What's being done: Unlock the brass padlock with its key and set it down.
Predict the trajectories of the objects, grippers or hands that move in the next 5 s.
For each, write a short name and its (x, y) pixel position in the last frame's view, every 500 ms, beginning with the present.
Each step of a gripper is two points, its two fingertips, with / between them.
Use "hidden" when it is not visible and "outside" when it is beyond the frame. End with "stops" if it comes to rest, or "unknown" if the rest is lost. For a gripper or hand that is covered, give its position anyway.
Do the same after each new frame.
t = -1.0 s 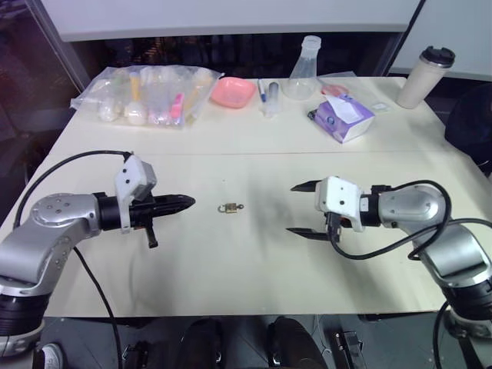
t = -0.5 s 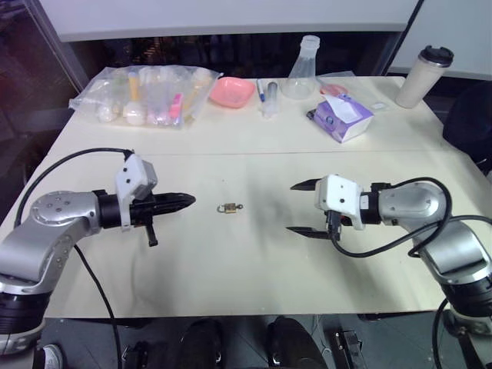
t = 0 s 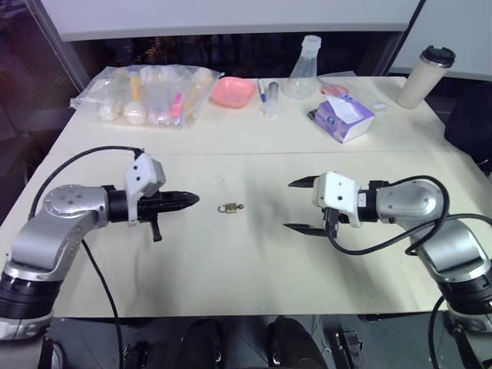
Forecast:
brass padlock: (228, 208) (228, 208) (228, 208) (228, 208) (224, 207) (227, 189) (229, 185) (230, 185) (233, 184) (235, 180) (232, 184)
small silver key: (240, 207) (240, 207) (240, 207) (240, 207) (236, 208) (239, 190) (242, 187) (244, 187) (247, 185) (251, 181) hidden
left gripper: (198, 197)/(199, 200) (213, 188)/(222, 220) (228, 188)/(234, 214) (238, 198)/(239, 217) (232, 204)/(234, 214) (236, 186)/(236, 198) (239, 183)/(238, 194) (241, 182)/(240, 194) (244, 180)/(244, 194) (248, 174)/(248, 188) (246, 183)/(246, 194)
right gripper: (288, 185)/(283, 224) (286, 182)/(280, 222) (276, 186)/(272, 227) (277, 184)/(273, 225) (275, 170)/(270, 212) (253, 168)/(259, 201) (244, 171)/(250, 195) (242, 179)/(246, 191) (243, 184)/(244, 187) (246, 180)/(248, 183) (235, 170)/(238, 185)

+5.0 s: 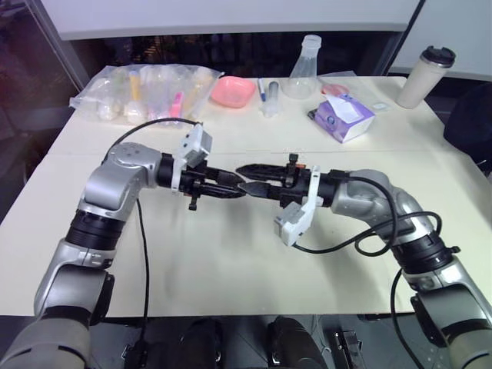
brass padlock: (232, 184) (231, 182) (232, 183) (234, 185) (234, 188) (234, 191) (234, 191) (234, 191) (237, 188) (236, 191) (244, 196)
left gripper: (246, 183)/(246, 194) (242, 180)/(241, 192) (243, 178)/(243, 192) (246, 180)/(246, 193) (241, 178)/(240, 198) (227, 171)/(226, 205) (227, 167)/(228, 181) (234, 188)/(234, 191) (233, 191)/(234, 194) (224, 193)/(224, 195) (209, 196)/(210, 198)
right gripper: (235, 170)/(238, 185) (243, 176)/(250, 197) (237, 178)/(245, 201) (232, 180)/(238, 196) (234, 184)/(238, 191) (236, 185)/(242, 194) (238, 187)/(244, 195) (238, 187)/(244, 195) (238, 184)/(244, 193) (238, 189)/(244, 198) (246, 195)/(251, 203)

